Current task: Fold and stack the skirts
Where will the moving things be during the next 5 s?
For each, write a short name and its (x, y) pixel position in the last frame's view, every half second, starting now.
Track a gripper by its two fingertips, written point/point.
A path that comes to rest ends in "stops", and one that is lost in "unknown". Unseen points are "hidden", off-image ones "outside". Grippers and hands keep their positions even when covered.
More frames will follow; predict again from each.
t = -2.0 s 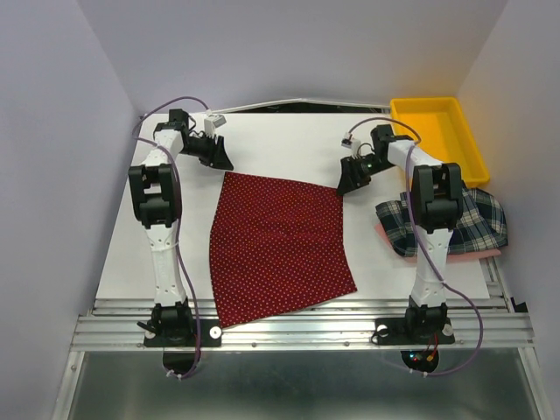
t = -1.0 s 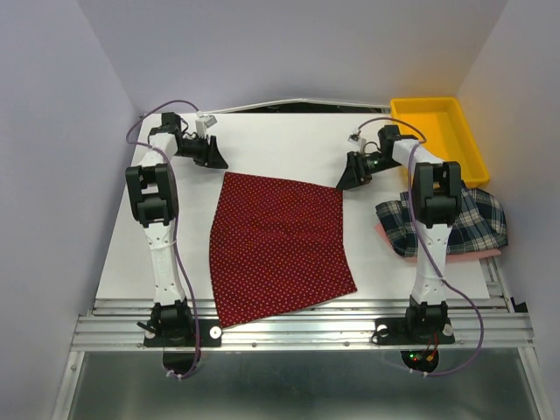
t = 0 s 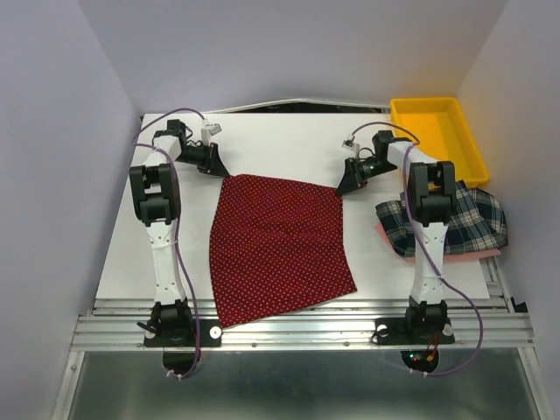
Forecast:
red polka-dot skirt: (277, 246) (278, 242) (279, 232) (280, 223) (282, 229) (282, 235) (281, 239) (279, 242) (279, 242) (280, 236) (282, 226)
robot's left gripper: (229, 175)/(229, 175) (228, 160)/(228, 160) (220, 136)/(220, 136) (211, 153)/(211, 153) (211, 227)/(211, 227) (220, 239)/(220, 239) (214, 246)/(214, 246) (213, 250)/(214, 268) (226, 228)/(230, 234) (246, 232)/(247, 233) (252, 172)/(257, 174)
robot's right gripper: (337, 196)/(338, 196) (336, 186)/(336, 186) (339, 161)/(339, 161) (346, 168)/(346, 168) (344, 220)/(344, 220) (346, 219)/(346, 219) (352, 223)/(352, 223) (352, 256)/(353, 232) (334, 209)/(336, 200) (337, 232)/(339, 225) (322, 267)/(325, 259)

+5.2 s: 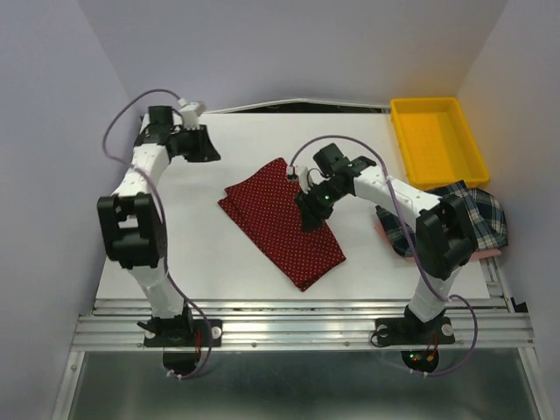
robot's left gripper: (219, 157)/(222, 158) (231, 197)/(231, 197) (234, 208)/(234, 208) (234, 212)/(234, 212) (235, 211)/(235, 211) (235, 211)/(235, 211) (235, 210)/(235, 210) (235, 210)/(235, 210) (220, 191)/(228, 187) (253, 213)/(261, 239) (267, 254)/(267, 275)
robot's right gripper: (302, 232)/(306, 225) (269, 198)/(276, 194) (283, 249)/(288, 240) (299, 276)/(304, 266) (292, 284)/(298, 273) (296, 282)/(297, 280) (303, 283)/(303, 283) (308, 285)/(308, 285) (282, 253)/(287, 245) (323, 234)/(325, 231) (308, 260)/(309, 259)

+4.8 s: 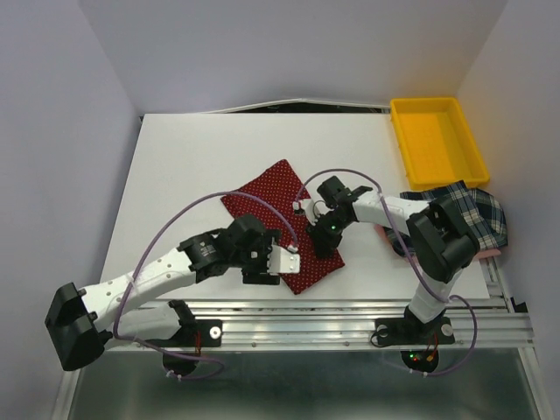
robot's left gripper: (269, 243)/(268, 272) (238, 212)/(246, 221) (242, 209)/(247, 211) (251, 185)/(257, 187) (203, 145)/(226, 161) (232, 227)/(235, 257) (263, 265)/(255, 293) (269, 260)/(264, 285) (262, 262)/(255, 287) (282, 260)/(278, 277) (274, 273)/(274, 273)
robot's right gripper: (316, 257)/(317, 255) (298, 261)/(301, 259) (282, 218)/(285, 215) (297, 226)/(299, 225) (287, 215)/(299, 210) (282, 245)/(289, 239) (282, 252)/(287, 248) (280, 251)/(285, 248) (278, 251)/(283, 249) stops

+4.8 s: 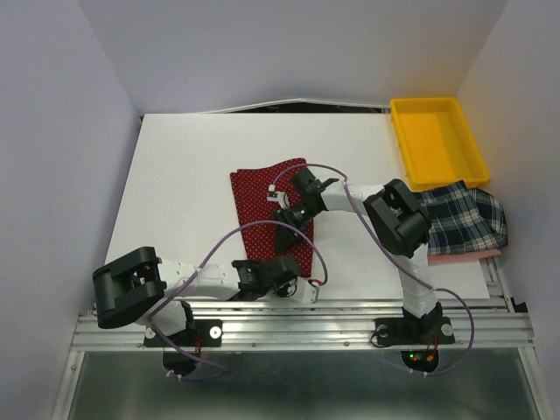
red polka-dot skirt: (276, 220) (279, 231) (282, 244) (287, 257) (286, 260) (287, 261) (287, 259) (287, 258) (287, 258) (287, 258) (288, 253)
robot's left gripper: (278, 266)/(276, 275) (279, 279)/(279, 280) (289, 293)/(289, 294) (293, 301)/(293, 301) (294, 277)/(294, 277) (285, 245)/(285, 245) (283, 234)/(283, 235) (266, 206)/(270, 217) (265, 210)/(272, 219) (271, 231)/(278, 234) (274, 214)/(281, 217)
robot's right gripper: (276, 253)/(280, 250) (274, 225)/(284, 220) (284, 196)/(294, 191) (282, 199)/(289, 194) (283, 220)/(283, 219) (283, 229)/(284, 229) (283, 230)/(284, 229) (283, 231)/(285, 228) (299, 188)/(303, 185) (299, 245)/(301, 242) (306, 236)/(309, 234)

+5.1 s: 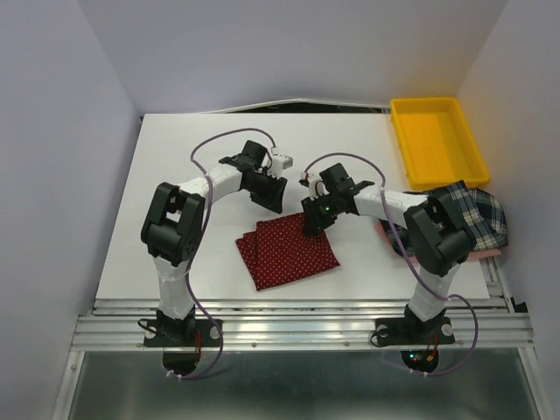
red polka-dot skirt: (288, 251) (290, 248) (290, 247) (290, 247) (293, 246) (295, 246) (294, 247) (296, 245) (304, 236) (307, 234) (309, 234)
robot's left gripper: (273, 207)/(281, 211) (289, 199)/(298, 215) (322, 257)/(325, 276) (326, 260)/(328, 271) (329, 254)/(329, 254) (331, 256)/(331, 256) (329, 257)/(330, 263) (278, 194)/(293, 210) (242, 247)/(260, 243) (252, 248)/(273, 239) (265, 234)/(283, 226)
robot's right gripper: (305, 232)/(309, 229) (307, 202)/(320, 199) (327, 228)/(345, 232) (324, 233)/(339, 239) (320, 241)/(335, 249) (317, 240)/(330, 252) (316, 237)/(323, 243) (321, 238)/(321, 238) (331, 229)/(331, 230) stops

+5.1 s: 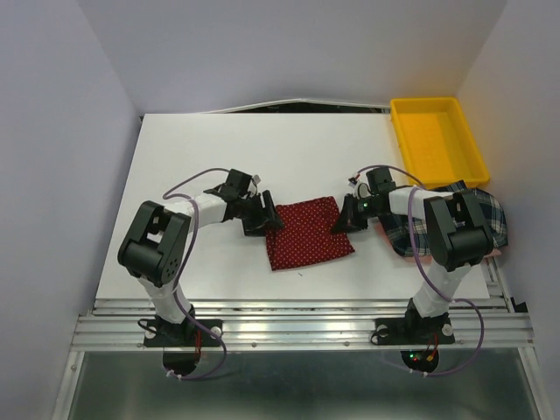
red polka-dot skirt: (309, 234) (318, 226) (379, 201) (444, 193) (453, 209) (454, 210) (451, 209) (450, 210) (450, 210) (453, 209) (455, 208)
robot's left gripper: (268, 233)/(283, 226) (289, 221)/(289, 221) (337, 189)/(337, 189) (406, 196)/(406, 196) (417, 210)/(417, 210) (412, 209)/(420, 211) (393, 198)/(409, 204) (343, 166)/(358, 174) (354, 193)/(360, 208) (309, 190)/(319, 197) (302, 184)/(312, 191)
robot's right gripper: (332, 232)/(332, 232) (338, 222)/(338, 222) (387, 191)/(387, 191) (477, 192)/(477, 192) (485, 210)/(485, 210) (484, 215)/(484, 215) (475, 203)/(500, 209) (441, 187)/(455, 182) (427, 198)/(435, 191) (409, 227)/(409, 219) (413, 226)/(411, 219)

